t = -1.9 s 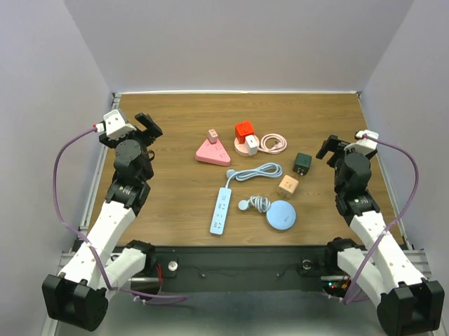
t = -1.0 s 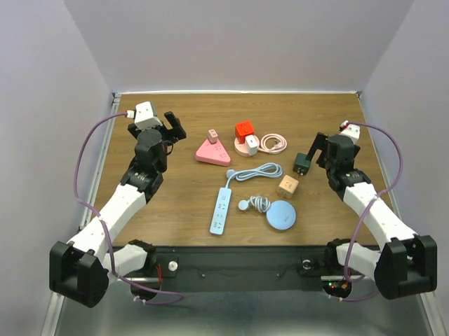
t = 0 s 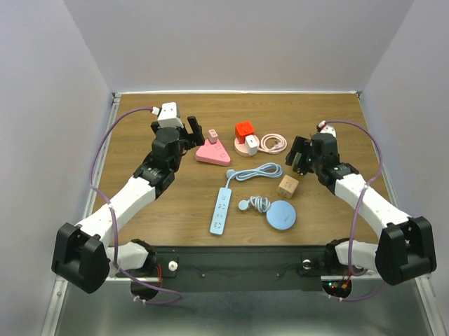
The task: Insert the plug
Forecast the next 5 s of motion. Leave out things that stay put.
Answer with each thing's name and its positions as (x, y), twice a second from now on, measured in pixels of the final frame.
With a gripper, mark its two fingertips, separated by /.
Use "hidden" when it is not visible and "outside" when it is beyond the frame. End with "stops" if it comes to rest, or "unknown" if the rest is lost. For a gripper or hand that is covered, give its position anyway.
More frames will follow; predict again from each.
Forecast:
tan cube plug adapter: (288, 186) (288, 186) (286, 188) (287, 188) (276, 169) (264, 149) (259, 144) (254, 140) (255, 139) (250, 154) (248, 159)
robot's left gripper: (177, 129)/(200, 126) (182, 134)/(205, 132) (184, 135)/(207, 134) (184, 136)/(207, 135) (201, 134)/(222, 137) (229, 141)/(245, 151) (241, 146)/(257, 154) (244, 143)/(261, 148) (251, 143)/(264, 148) (247, 153)/(258, 165) (247, 153)/(256, 170)
robot's right gripper: (288, 156)/(309, 162) (279, 170)/(300, 177) (278, 176)/(300, 183) (282, 182)/(297, 187) (271, 159)/(285, 163) (258, 144)/(270, 148) (252, 139)/(261, 143) (249, 138)/(257, 142) (251, 139)/(260, 143) (253, 126)/(270, 129) (247, 147)/(260, 148)

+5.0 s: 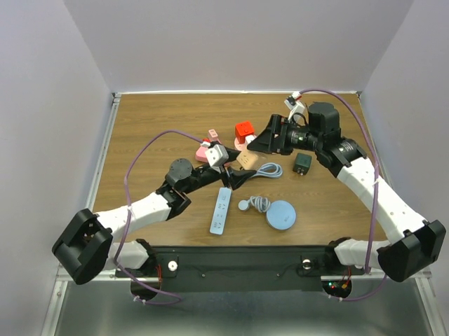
tan cube plug adapter: (248, 159) (247, 160) (250, 158) (263, 141) (267, 139) (269, 139) (269, 146) (255, 156) (237, 159) (232, 157) (227, 156)
pink triangular power strip: (213, 153) (213, 153) (213, 153) (213, 153) (213, 153) (214, 152) (215, 148) (212, 148) (224, 154) stops
small pink plug: (213, 136) (213, 136) (213, 136) (213, 136) (213, 136) (214, 135) (220, 132) (220, 133) (235, 144) (237, 144) hidden
robot's left gripper: (247, 153)/(256, 170) (245, 152)/(255, 169) (240, 153)/(255, 173) (209, 151)/(229, 157) (201, 162)/(218, 155) (208, 161)/(221, 150) (207, 155)/(212, 150) (204, 153)/(209, 149) (213, 159)/(218, 156) stops
robot's right gripper: (247, 147)/(260, 148) (248, 155)/(254, 155) (250, 156)/(259, 156) (262, 137)/(273, 137) (264, 139)/(275, 137) (266, 138)/(277, 135) (266, 145)/(277, 142) (253, 158)/(262, 150) (233, 163)/(242, 154) (228, 161)/(236, 151) (222, 160)/(230, 150)

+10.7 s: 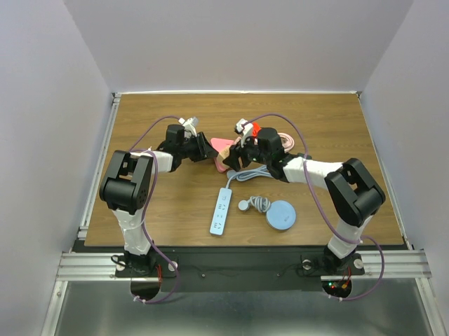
tan cube plug adapter: (227, 156) (229, 158) (229, 159) (227, 157) (225, 156) (223, 154) (221, 151) (219, 149) stops
robot's left gripper: (213, 156)/(218, 154) (213, 155)/(219, 154) (212, 154)/(218, 152) (211, 152)/(215, 152) (211, 151)/(215, 151) (211, 151)/(215, 151) (211, 149)/(214, 149) (211, 148)/(212, 147) (211, 145)/(212, 145) stops
robot's right gripper: (222, 162)/(230, 152) (224, 161)/(233, 152) (227, 163)/(236, 154) (225, 162)/(234, 153) (222, 160)/(231, 151) (224, 157)/(233, 149) (219, 153)/(229, 146) (216, 151)/(227, 143) stops

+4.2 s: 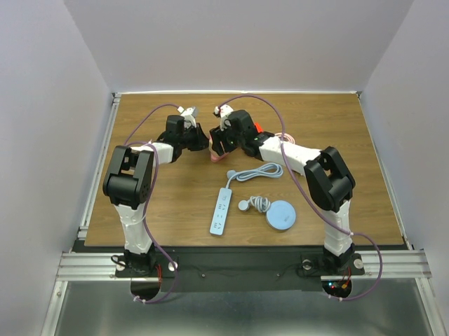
robot's left gripper: (211, 144)/(212, 144) (211, 144)/(212, 144) (212, 143)/(212, 143) (212, 143)/(212, 143) (212, 143)/(214, 143) (213, 143)/(217, 141) (213, 143)/(220, 141) (219, 142)/(226, 139) (217, 144)/(223, 142) (213, 143)/(220, 142) (210, 142)/(217, 140)
robot's right gripper: (214, 148)/(225, 141) (214, 148)/(226, 142) (214, 150)/(226, 144) (214, 151)/(226, 145) (215, 151)/(227, 145) (217, 155)/(230, 149) (219, 156)/(232, 150) (223, 161)/(236, 155) (224, 161)/(236, 153) (221, 159)/(233, 151) (219, 156)/(230, 147)

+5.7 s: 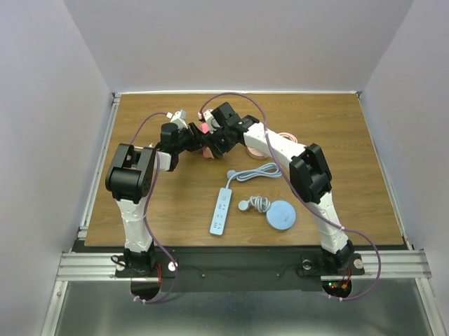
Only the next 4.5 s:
pink triangular power strip: (210, 141) (211, 141) (217, 142) (223, 143) (224, 146) stops
robot's left gripper: (207, 141)/(213, 139) (206, 140)/(212, 138) (210, 147)/(220, 143) (215, 148)/(225, 144) (216, 148)/(225, 145) (215, 142)/(225, 137) (219, 137)/(224, 136) (219, 139)/(223, 137) (217, 142)/(221, 140) (216, 143)/(220, 141)
robot's right gripper: (216, 155)/(226, 145) (216, 156)/(225, 146) (222, 162)/(232, 153) (230, 159)/(241, 150) (231, 163)/(242, 155) (226, 165)/(237, 157) (226, 164)/(237, 156) (226, 164)/(238, 156) (221, 156)/(238, 146) (226, 164)/(240, 151)

